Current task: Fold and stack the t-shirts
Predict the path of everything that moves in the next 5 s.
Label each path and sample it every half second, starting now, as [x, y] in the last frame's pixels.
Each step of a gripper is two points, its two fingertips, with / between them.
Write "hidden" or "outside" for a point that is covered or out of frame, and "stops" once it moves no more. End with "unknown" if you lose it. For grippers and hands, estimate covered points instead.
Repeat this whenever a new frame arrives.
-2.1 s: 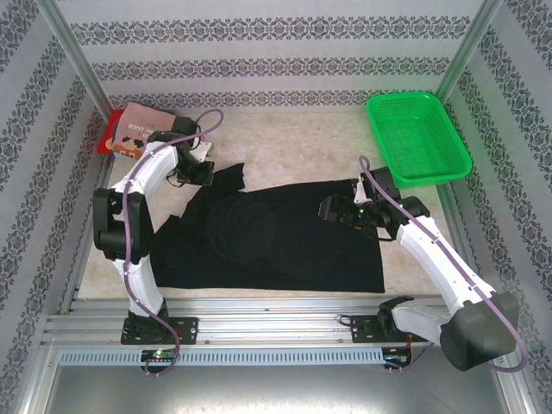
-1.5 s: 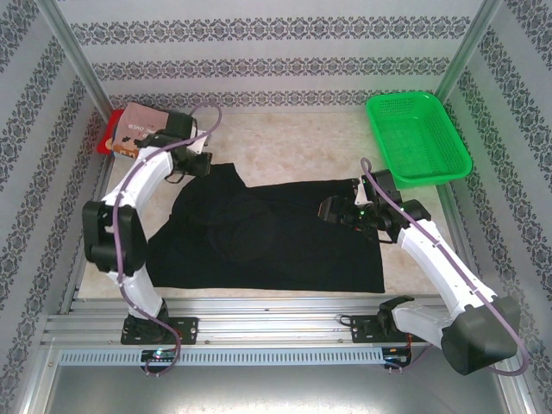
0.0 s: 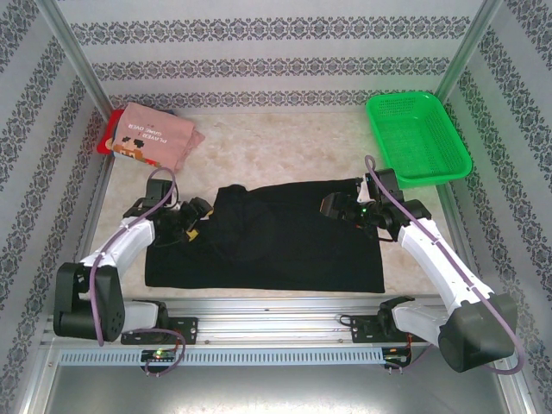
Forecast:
black t-shirt: [271, 240] [271, 240] [271, 240] [271, 240] [270, 238] [267, 233] [264, 230] [262, 227] [261, 225] stops
robot's left gripper: [198, 230]/[211, 212] [204, 228]/[212, 213] [207, 225]/[211, 217] [210, 215]/[210, 215] [208, 181]/[209, 181] [204, 138]/[204, 138] [207, 120]/[207, 120] [205, 122]/[205, 122] [205, 118]/[205, 118] [203, 118]/[203, 118] [197, 119]/[197, 119]
robot's right gripper: [325, 209]/[350, 220] [325, 210]/[350, 221] [325, 210]/[350, 222] [331, 210]/[356, 224] [352, 192]/[378, 207] [353, 174]/[376, 183] [356, 177]/[375, 181] [357, 179]/[373, 182] [359, 180]/[373, 184] [364, 180]/[366, 180] [366, 177]/[367, 178]

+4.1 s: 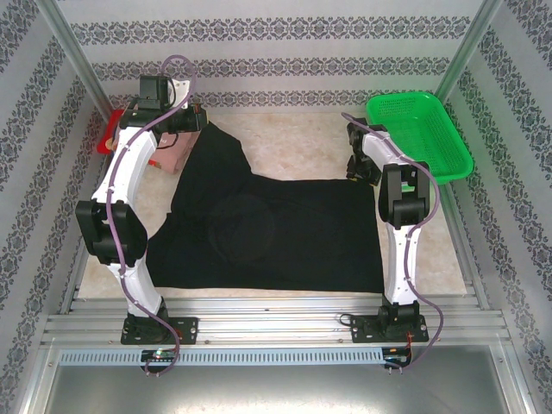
black t-shirt: [261, 225] [260, 224] [260, 222] [260, 220] [264, 228] [263, 238] stops
robot's left gripper: [205, 118]/[205, 118] [200, 119]/[201, 119] [197, 117]/[197, 117] [195, 122]/[195, 122] [185, 154]/[186, 154] [169, 185]/[169, 185] [161, 207]/[161, 207] [161, 223]/[161, 223] [162, 232]/[162, 231] [163, 236]/[163, 236] [160, 245]/[168, 238]
robot's right gripper: [359, 180]/[373, 184] [365, 180]/[365, 180] [369, 173]/[369, 173] [370, 170]/[370, 171] [371, 184]/[371, 184] [375, 202]/[375, 203] [373, 219]/[374, 219] [374, 227]/[375, 227] [375, 228]/[375, 229] [374, 231]/[375, 231] [373, 239]/[381, 244]

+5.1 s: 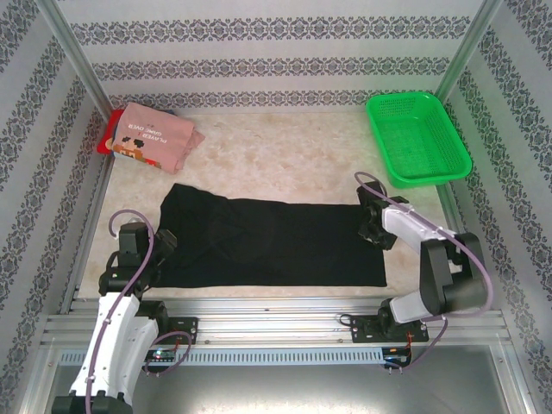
robot's left gripper: [159, 246]/[169, 237] [153, 221]/[169, 210] [191, 214]/[207, 210] [200, 222]/[215, 221] [212, 218]/[222, 217] [215, 221]/[222, 221] [219, 221]/[220, 221] [224, 245]/[225, 245] [231, 255]/[231, 255] [234, 261]/[247, 261] [201, 239]/[223, 230]
robot's right gripper: [373, 237]/[383, 242] [361, 214]/[387, 227] [333, 209]/[359, 215] [326, 216]/[351, 221] [324, 219]/[349, 222] [324, 218]/[350, 222] [327, 217]/[353, 221] [326, 217]/[353, 222] [326, 216]/[353, 222] [326, 217]/[352, 222] [325, 231]/[353, 239]

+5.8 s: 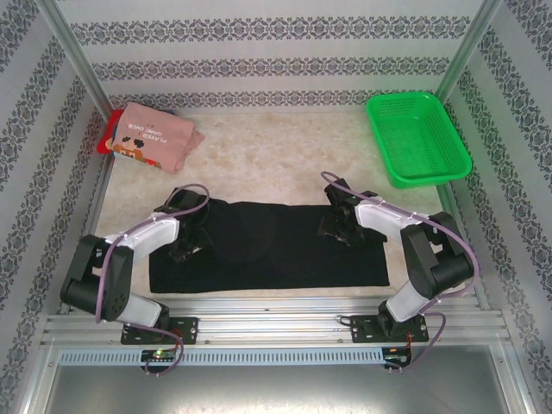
black t-shirt: [265, 245] [275, 233] [286, 220] [297, 208] [295, 207] [295, 207] [295, 207] [286, 199] stops
robot's left gripper: [185, 256]/[204, 246] [209, 202]/[226, 197] [237, 159]/[253, 156] [260, 137]/[273, 130] [262, 121]/[275, 108] [261, 177]/[279, 171] [260, 206]/[277, 201] [253, 192]/[272, 186] [232, 235]/[250, 225] [234, 286]/[249, 280] [242, 288]/[254, 282]
robot's right gripper: [325, 235]/[346, 243] [324, 237]/[344, 245] [317, 244]/[336, 257] [295, 244]/[312, 261] [290, 226]/[309, 243] [319, 226]/[342, 238] [318, 232]/[341, 243] [315, 235]/[338, 246] [311, 263]/[333, 273] [314, 275]/[331, 283] [315, 280]/[331, 288]

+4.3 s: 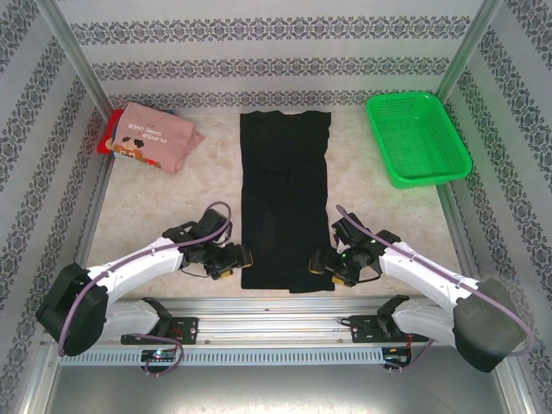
black t-shirt: [285, 201] [285, 201] [285, 201] [285, 201] [286, 201] [286, 198] [286, 186] [285, 175] [285, 171] stops
robot's left gripper: [233, 271]/[249, 264] [237, 290]/[251, 284] [243, 288]/[250, 285] [253, 282]/[253, 282] [256, 280]/[256, 280] [257, 277]/[257, 277] [255, 247]/[256, 247] [249, 204]/[249, 203] [248, 184]/[248, 184] [244, 174]/[245, 174] [246, 172]/[249, 170]
robot's right gripper: [313, 271]/[332, 280] [315, 279]/[332, 287] [314, 280]/[330, 287] [320, 280]/[338, 288] [326, 285]/[336, 289] [327, 281]/[327, 281] [324, 250]/[324, 251] [321, 204]/[321, 204] [323, 183]/[324, 183] [321, 173]/[322, 173] [318, 174]/[320, 175]

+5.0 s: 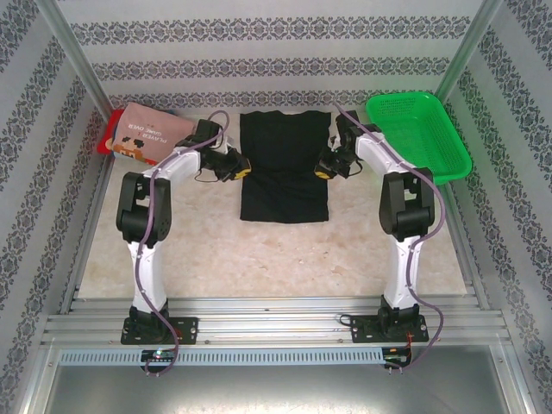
black t-shirt: [285, 167] [285, 168] [285, 168] [285, 168] [285, 168] [280, 186] [275, 210] [275, 207] [275, 203] [275, 201] [273, 198]
robot's left gripper: [246, 172]/[249, 170] [239, 148]/[249, 136] [231, 224]/[243, 212] [241, 222]/[251, 211] [252, 209]/[253, 208] [241, 222]/[241, 222] [226, 259]/[226, 259] [231, 226]/[231, 226] [231, 191]/[231, 190] [237, 178]/[237, 178] [229, 163]/[235, 154]
robot's right gripper: [318, 174]/[320, 175] [325, 163]/[336, 171] [321, 209]/[333, 219] [317, 209]/[329, 219] [320, 213]/[320, 213] [321, 221]/[321, 222] [318, 266]/[319, 267] [320, 219]/[321, 219] [315, 185]/[316, 186] [315, 179]/[315, 179] [316, 161]/[324, 169]

